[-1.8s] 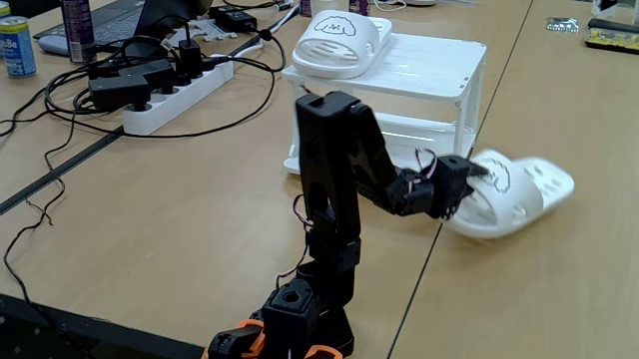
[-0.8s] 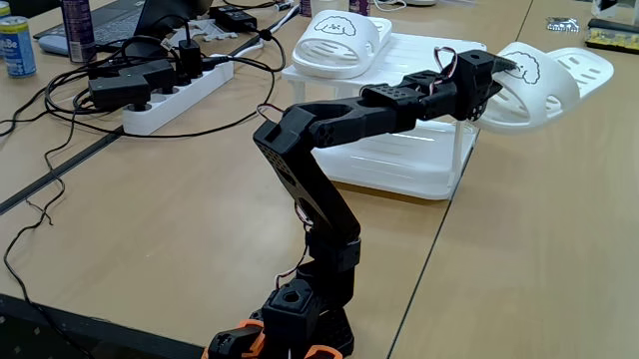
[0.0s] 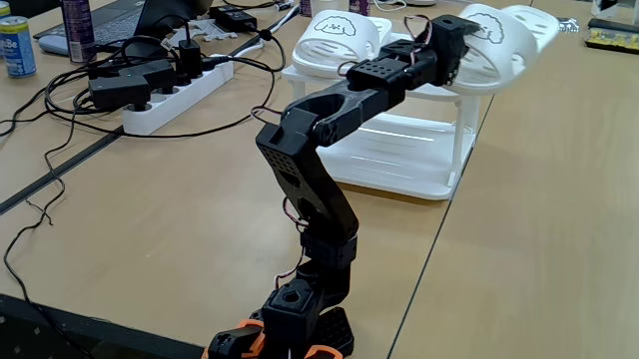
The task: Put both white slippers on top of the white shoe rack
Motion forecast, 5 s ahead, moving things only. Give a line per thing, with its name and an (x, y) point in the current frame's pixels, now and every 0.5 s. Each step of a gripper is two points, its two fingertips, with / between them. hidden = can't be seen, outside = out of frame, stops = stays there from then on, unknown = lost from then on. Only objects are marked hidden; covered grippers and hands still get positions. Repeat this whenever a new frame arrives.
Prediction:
white slipper with dog drawing: (497, 48) (464, 18) (424, 22) (423, 35) (422, 42) (419, 48) (417, 50) (416, 54) stops
gripper: (478, 26)/(477, 29) outside outside/(414, 2) (415, 16)/(415, 19) (416, 24)/(415, 26) (416, 29)/(415, 32) (416, 28)/(412, 41) (416, 28)/(410, 46) (415, 28)/(408, 48) (408, 23)/(402, 44) (400, 13)/(400, 15)

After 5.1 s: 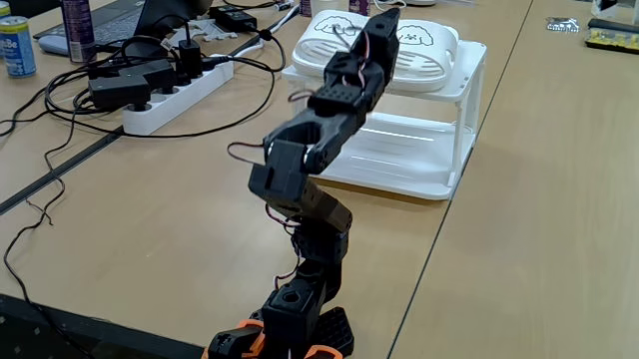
gripper: (398, 13)/(398, 14) (433, 72)/(433, 73) (436, 90)/(435, 91) (421, 80)/(420, 81) (405, 77)/(405, 79) (411, 78)/(410, 79) (397, 62)/(397, 63) (383, 77)/(383, 79) (381, 82)/(381, 83) (387, 71)/(386, 72) (380, 75)/(379, 76)

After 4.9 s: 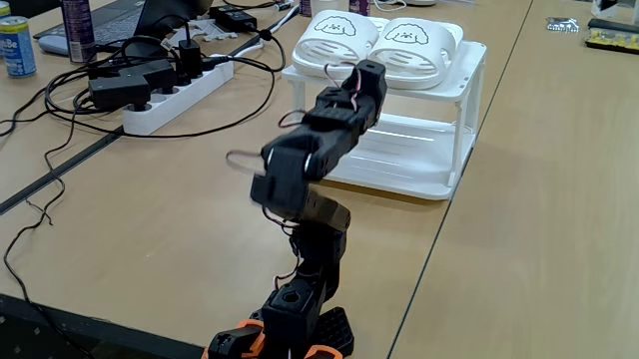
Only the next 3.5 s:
gripper: (383, 69)/(382, 70) (373, 100)/(373, 101) (362, 29)/(362, 30) (321, 15)/(321, 14) (292, 63)/(293, 62) stops

